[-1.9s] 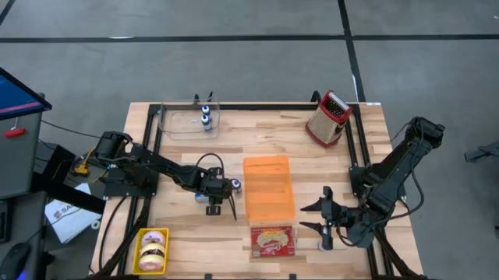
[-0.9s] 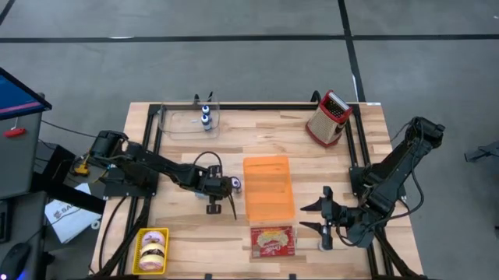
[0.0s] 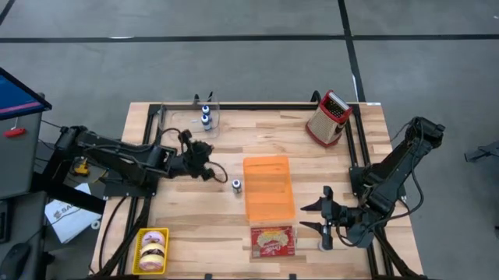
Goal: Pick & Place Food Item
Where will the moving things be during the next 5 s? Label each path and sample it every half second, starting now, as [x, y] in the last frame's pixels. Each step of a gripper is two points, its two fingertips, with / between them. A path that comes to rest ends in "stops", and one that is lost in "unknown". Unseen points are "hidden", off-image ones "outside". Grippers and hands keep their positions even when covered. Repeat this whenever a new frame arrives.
small blue bottle with white cap: [200, 155] [194, 131] [188, 114] [191, 110] [196, 111] stops
robot's left gripper: [214, 146]/[214, 147] [203, 118]/[204, 118] [188, 98]/[188, 98] [191, 97]/[191, 97] [194, 100]/[194, 100] [190, 103]/[191, 103] [192, 102]/[194, 102] [191, 99]/[195, 100] [211, 116]/[213, 119] [227, 168]/[226, 176] [229, 175]/[229, 190]

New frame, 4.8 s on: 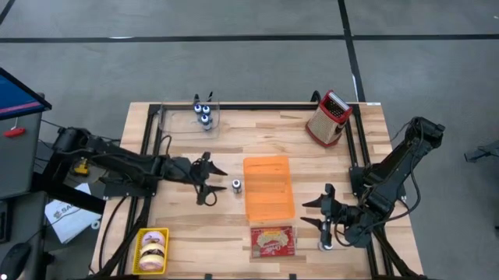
small gray bottle with white cap: [236, 186] [236, 186] [236, 186] [236, 186] [237, 186] [237, 180] [223, 159] [191, 123] [182, 109] [183, 107] [187, 109]
robot's left gripper: [228, 175]/[227, 188] [231, 175]/[231, 189] [235, 176]/[236, 190] [237, 176]/[238, 190] [238, 178]/[238, 188] [238, 179]/[238, 184] [231, 156]/[233, 160] [191, 118]/[196, 121] [180, 105]/[185, 106] [179, 102]/[184, 102] [183, 105]/[187, 105]

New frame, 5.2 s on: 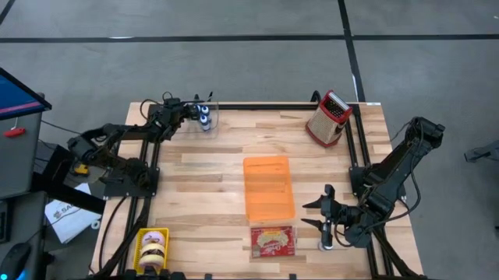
robot's left gripper: [183, 105]/[187, 105] [182, 102]/[193, 102] [213, 117]/[218, 124] [235, 170]/[232, 182] [237, 179]/[234, 193] [235, 187]/[232, 201] [233, 195]/[229, 210] [230, 202]/[225, 217] stops
robot's right gripper: [301, 219]/[303, 207] [301, 219]/[303, 207] [302, 218]/[303, 207] [302, 218]/[303, 207] [314, 243]/[314, 231] [325, 257]/[323, 243] [323, 256]/[323, 240] [323, 256]/[324, 241] [321, 255]/[322, 242] [322, 252]/[323, 246] [312, 255]/[312, 248]

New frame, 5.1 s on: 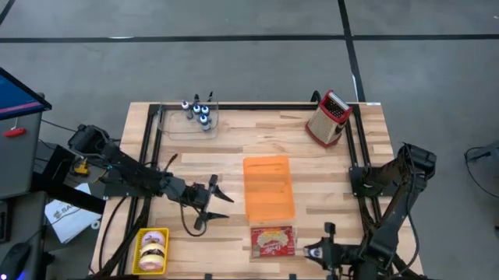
small blue bottle with white cap: [313, 252] [291, 240] [275, 233] [275, 234] [275, 234] [275, 234] [275, 234] [275, 234] [275, 234] [275, 229] [258, 200]
robot's left gripper: [233, 203]/[228, 217] [262, 217]/[257, 234] [268, 216]/[263, 235] [262, 221]/[256, 239] [263, 226]/[257, 244] [272, 221]/[267, 239] [281, 228]/[276, 245] [281, 228]/[277, 243] [281, 231]/[277, 243] [280, 233]/[278, 239] [269, 193]/[269, 200]
robot's right gripper: [305, 255]/[305, 248] [282, 245]/[282, 237] [269, 240]/[267, 231] [270, 239]/[268, 233] [291, 249]/[290, 240] [311, 256]/[311, 241] [311, 254]/[312, 239] [313, 255]/[313, 241] [313, 256]/[314, 241] [315, 258]/[315, 243] [316, 259]/[316, 246]

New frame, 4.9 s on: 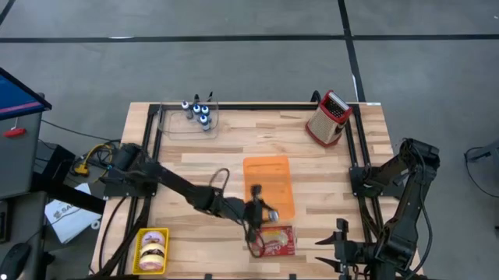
small blue bottle with white cap: [273, 215] [216, 156] [187, 120] [184, 113] [186, 116] [187, 119] [187, 120] [190, 124] [193, 127] [196, 128] [197, 129]
robot's left gripper: [280, 215]/[279, 222] [222, 149]/[226, 155] [183, 111]/[189, 112] [179, 101]/[185, 102] [184, 107]/[189, 108] [182, 113]/[187, 113] [182, 113]/[189, 113] [191, 109]/[198, 111] [219, 160]/[219, 165] [216, 163]/[216, 170] [220, 206]/[217, 214]
robot's right gripper: [315, 258]/[315, 245] [320, 261]/[320, 247] [315, 256]/[315, 243] [314, 255]/[314, 242] [314, 254]/[314, 241] [314, 252]/[314, 240] [313, 252]/[314, 239] [313, 251]/[314, 238] [313, 249]/[314, 237] [311, 247]/[312, 235] [310, 246]/[311, 233]

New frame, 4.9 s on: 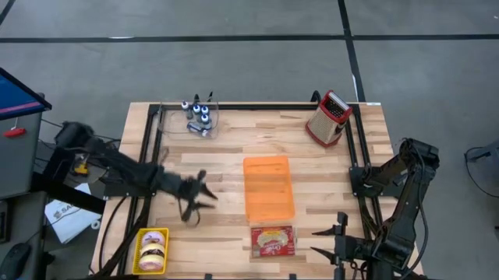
red food packet: [272, 241] [272, 241] [272, 241] [272, 241] [272, 241] [274, 236] [267, 252] [268, 223] [269, 193] [270, 171] [268, 176]
robot's left gripper: [218, 198]/[216, 205] [236, 224]/[234, 231] [246, 243]/[240, 252] [251, 246]/[246, 252] [256, 245]/[251, 251] [256, 243]/[256, 243] [256, 250]/[256, 250] [260, 228]/[260, 228] [273, 168]/[273, 168] [269, 162]/[269, 162] [262, 177]/[262, 177]

